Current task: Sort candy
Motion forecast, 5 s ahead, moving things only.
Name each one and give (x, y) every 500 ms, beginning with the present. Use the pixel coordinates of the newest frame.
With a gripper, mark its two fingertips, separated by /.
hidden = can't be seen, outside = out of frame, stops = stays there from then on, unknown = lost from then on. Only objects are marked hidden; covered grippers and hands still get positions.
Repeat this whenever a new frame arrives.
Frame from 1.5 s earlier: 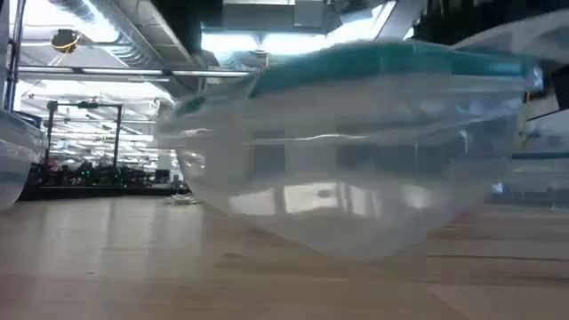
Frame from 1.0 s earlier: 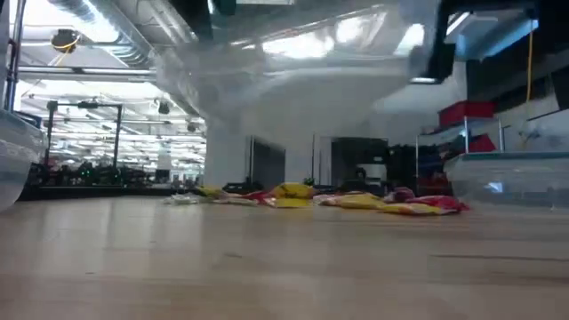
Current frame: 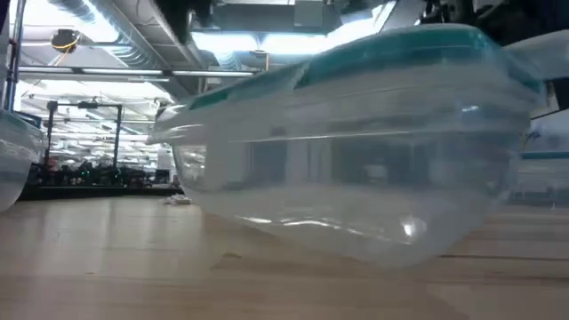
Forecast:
clear plastic container: (347, 160) (351, 160) (356, 160) (336, 124) (330, 169) (331, 169) (331, 169) (326, 169) (318, 169) (251, 175) (203, 177)
clear lid with teal rim: (356, 75) (360, 72) (365, 69) (342, 36) (321, 51) hidden (529, 62) (529, 79) (529, 106) (492, 112) (493, 132)
left gripper: (185, 44)/(206, 25) (181, 76)/(208, 68) (178, 108)/(209, 111) (194, 76)/(213, 76) (191, 89)/(218, 89) (194, 9)/(206, 9) (188, 9)/(200, 8) (187, 9)/(205, 8) (190, 10)/(221, 10) (189, 9)/(224, 9) (182, 3)/(218, 4)
right gripper: (507, 67)/(516, 49) (516, 71)/(525, 53) (525, 76)/(533, 58) (471, 44)/(485, 31) (437, 40)/(448, 27) outside outside outside outside (517, 15)/(530, 15) (521, 18)/(535, 20)

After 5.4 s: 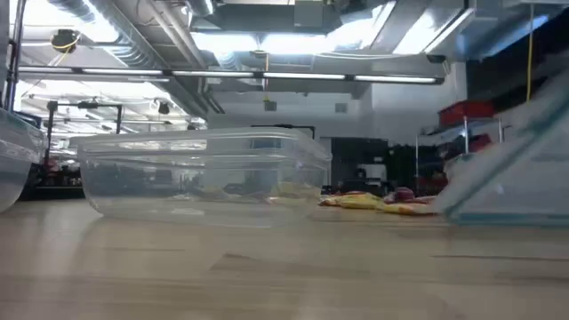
clear plastic container: (203, 177) (237, 177) (271, 178) (291, 177) (296, 177) (296, 177) (295, 170) (293, 159) (291, 160) (289, 177) (287, 177)
clear lid with teal rim: (529, 164) (533, 191) (537, 217) (538, 225) stops
yellow candy packet: (416, 209) (416, 209) (416, 209) (416, 209) (416, 209) (416, 209) (414, 208) (411, 207) (383, 175) (317, 96) (308, 64)
left gripper: outside outside (155, 178)/(165, 178) (138, 113)/(148, 115) (145, 87)/(155, 85) (183, 108)/(197, 102) (197, 124)/(211, 118) (189, 134)/(200, 131) (190, 134)/(202, 131) (203, 117)/(222, 112) (218, 134)/(234, 130)
right gripper: outside outside outside (387, 31)/(405, 27) (333, 63)/(349, 71) (337, 121)/(353, 128) (369, 162)/(385, 162) (378, 187)/(393, 187) (365, 170)/(376, 169) (316, 87)/(322, 85) outside

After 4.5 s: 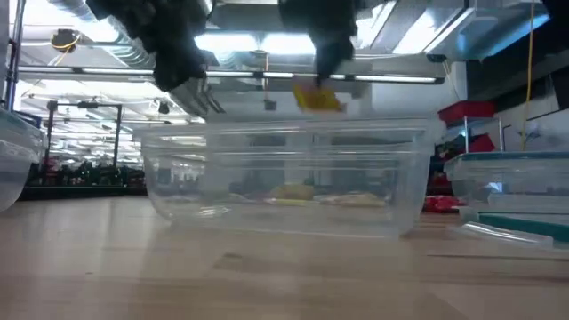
clear plastic container: (289, 177) (287, 177) (285, 178) (292, 174) (327, 171) (338, 181) stops
yellow candy packet: (317, 96) (308, 64) (299, 33) (292, 7) (294, 25) (284, 75) (263, 129) (271, 167) (272, 190) (277, 196) (281, 200)
left gripper: (203, 117)/(222, 112) (218, 134)/(234, 130) (233, 152)/(245, 148) (247, 167)/(256, 164) (246, 172)/(258, 169) (236, 159)/(251, 154) (230, 132)/(240, 122) (225, 129)/(233, 117) stops
right gripper: (316, 87)/(322, 85) outside outside outside outside (290, 72)/(296, 69) (269, 128)/(275, 125) (273, 164)/(280, 163) (274, 190)/(282, 188) (276, 190)/(285, 189) (276, 193)/(286, 192)

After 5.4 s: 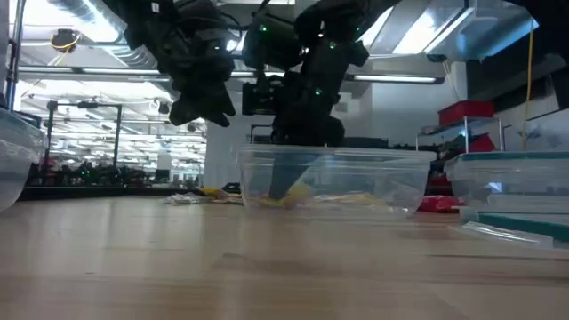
clear plastic container: (335, 181) (331, 182) (331, 182) (331, 182) (321, 183) (310, 183) (307, 182) (308, 182) (322, 182) stops
yellow candy packet: (279, 198) (277, 200) (277, 200) (277, 200) (270, 201) (261, 201) (259, 201) (260, 201) (272, 202) stops
yellow candy packet: (354, 201) (354, 201) (354, 201) (354, 201) (354, 201) (356, 199) (338, 163) (306, 113) (276, 153) (272, 170) (272, 180)
left gripper: (227, 127)/(235, 115) (226, 124)/(234, 111) (217, 129)/(226, 116) (210, 132)/(220, 120) (209, 133)/(218, 121) (209, 135)/(218, 121) (190, 144)/(199, 133) (162, 160)/(172, 150) (200, 170)/(211, 157) stops
right gripper: (271, 199)/(280, 198) (265, 169)/(274, 167) (304, 142)/(311, 141) (341, 153)/(352, 153) (345, 193)/(369, 193) (351, 199)/(366, 199) (337, 163)/(345, 162) (306, 109)/(313, 107) (276, 151)/(284, 150) (271, 167)/(285, 167) (271, 160)/(287, 160)

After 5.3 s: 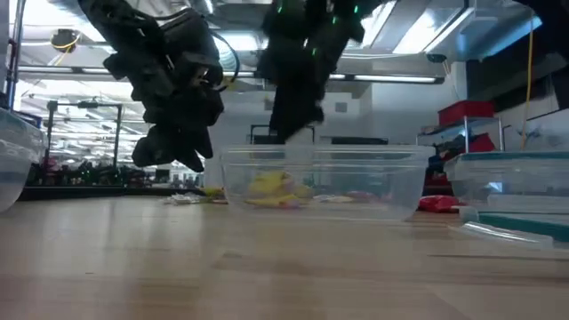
clear plastic container: (325, 182) (325, 182) (325, 182) (326, 182) (327, 182) (327, 182) (327, 182) (327, 182) (327, 182) (323, 182) (303, 182)
yellow candy packet: (275, 202) (275, 202) (275, 202) (275, 202) (275, 202) (275, 202) (275, 202) (275, 202) (275, 202) (271, 202) (255, 202)
yellow candy packet: (270, 186) (270, 186) (270, 186) (270, 185) (269, 185) (269, 186) (269, 188) (269, 189) (269, 189) (265, 189) (253, 189)
yellow candy packet: (291, 191) (291, 191) (290, 192) (291, 168) (293, 122) (284, 129) (266, 166) (263, 177) (268, 185) (264, 189) (243, 189)
left gripper: (200, 172)/(211, 157) (204, 172)/(214, 159) (198, 170)/(209, 156) (199, 169)/(210, 154) (199, 169)/(210, 154) (195, 171)/(206, 156) (190, 173)/(201, 158) (190, 173)/(201, 158) (191, 173)/(202, 158) (188, 174)/(199, 159) (185, 175)/(195, 159)
right gripper: (269, 142)/(282, 142) (293, 176)/(311, 176) (287, 193)/(304, 193) (290, 168)/(298, 168) (293, 118)/(300, 116) (285, 123)/(294, 122) (268, 159)/(277, 158) (274, 163)/(284, 162) (297, 160)/(306, 159) (301, 171)/(308, 169) (294, 174)/(301, 173)

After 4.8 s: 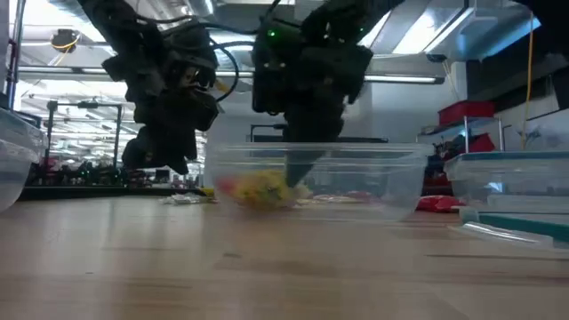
clear plastic container: (318, 182) (297, 181) stops
yellow candy packet: (266, 202) (251, 202) stops
yellow candy packet: (261, 189) (249, 188) stops
yellow candy packet: (255, 189) (237, 189) stops
yellow candy packet: (338, 197) (338, 197) (338, 197) (340, 197) (330, 176) (281, 109) (237, 119) (228, 154) (232, 167) (239, 176) (248, 182)
left gripper: (185, 175)/(195, 159) (185, 175)/(195, 159) (187, 175)/(196, 159) (189, 176)/(199, 160) (192, 177)/(202, 161) (196, 178)/(206, 163) (198, 178)/(208, 164) (197, 178)/(207, 164) (197, 178)/(207, 164) (192, 180)/(203, 167) (182, 186)/(194, 175)
right gripper: (287, 187)/(294, 186) (300, 154)/(307, 154) (310, 141)/(321, 141) (320, 188)/(339, 187) (319, 175)/(331, 174) (277, 102)/(286, 101) (237, 109)/(246, 109) (229, 137)/(236, 137) (226, 156)/(235, 156) (230, 169)/(240, 169) (240, 176)/(249, 176)

